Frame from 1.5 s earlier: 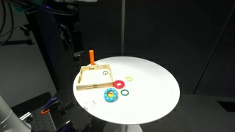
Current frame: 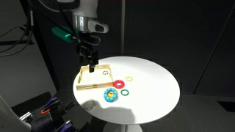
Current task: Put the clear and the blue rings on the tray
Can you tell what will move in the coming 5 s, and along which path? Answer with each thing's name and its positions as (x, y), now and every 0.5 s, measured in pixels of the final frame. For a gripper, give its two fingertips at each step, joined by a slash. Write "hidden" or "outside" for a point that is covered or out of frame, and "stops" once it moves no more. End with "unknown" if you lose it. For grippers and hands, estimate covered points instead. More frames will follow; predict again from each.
clear ring: (89, 105) (89, 105) (89, 105) (89, 105) (89, 105) (88, 105) (86, 106) (83, 106) (81, 106) (80, 104) hidden
gripper: (91, 73)/(82, 65) (90, 79)/(81, 71) (90, 81)/(81, 74) (90, 90)/(82, 84) (91, 99)/(83, 93) (90, 108)/(82, 101) (91, 110)/(83, 104) (93, 108)/(85, 102) (94, 108)/(86, 102) (95, 109)/(87, 103) (96, 109)/(89, 103)

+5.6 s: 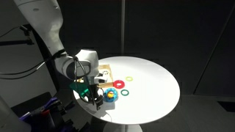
blue ring: (111, 95) (111, 95) (111, 95) (111, 95) (111, 95) (111, 95) (111, 95) (111, 97) (111, 97) (111, 85) (102, 76)
gripper: (98, 110)/(90, 103) (107, 104)/(99, 97) (114, 105)/(106, 98) (120, 108)/(112, 101) (122, 104)/(114, 97) (119, 101)/(113, 93) (118, 103)/(112, 95) (116, 107)/(112, 101) (115, 103)/(113, 100) (116, 91)/(114, 88) (106, 81)/(104, 79)

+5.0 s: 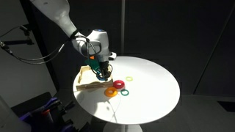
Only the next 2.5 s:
blue ring: (102, 76) (95, 80) (93, 83) stops
gripper: (106, 81)/(104, 79) (97, 83)/(95, 81) (98, 85)/(91, 81) (97, 85)/(90, 80) (102, 80)/(95, 75) (106, 70)/(99, 67)

